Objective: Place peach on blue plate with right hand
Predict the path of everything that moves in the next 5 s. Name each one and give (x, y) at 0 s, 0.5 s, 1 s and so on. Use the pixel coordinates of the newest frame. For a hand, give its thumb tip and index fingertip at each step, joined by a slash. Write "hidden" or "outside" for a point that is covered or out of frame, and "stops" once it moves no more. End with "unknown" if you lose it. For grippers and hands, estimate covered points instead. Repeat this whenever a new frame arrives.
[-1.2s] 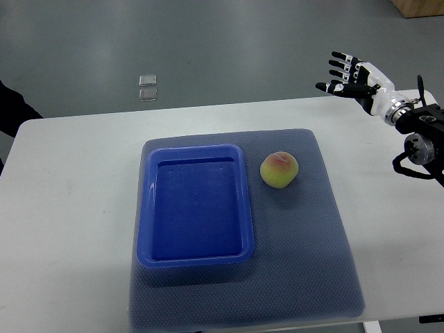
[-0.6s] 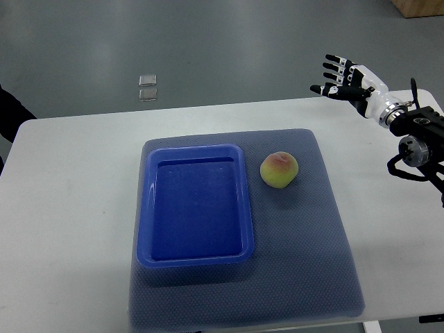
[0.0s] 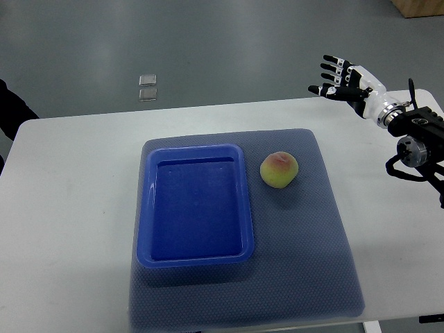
yellow-red peach: (279, 170) (279, 170) (279, 170) (279, 170) (279, 170) (278, 170) (275, 163) (248, 138) (185, 160) (188, 187) (194, 190)
white and black robot hand: (309, 89)/(325, 58) (302, 85)/(318, 58) (291, 106)/(290, 64) (291, 135)/(275, 99) (291, 164)/(260, 134) (290, 182)/(253, 158) (285, 176)/(254, 157) (258, 152)/(228, 131) (198, 175)/(162, 155) (203, 197)/(164, 179) (194, 184)/(150, 154)

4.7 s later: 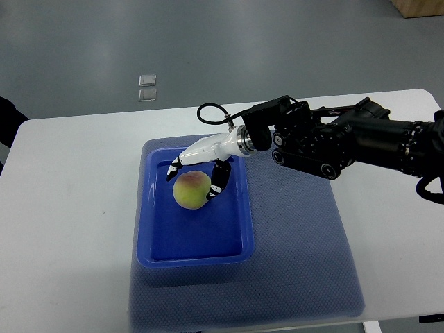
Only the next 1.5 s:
white and black robot hand: (209, 197)/(169, 179) (184, 175)/(139, 138) (215, 80)/(215, 36) (273, 76)/(293, 51)

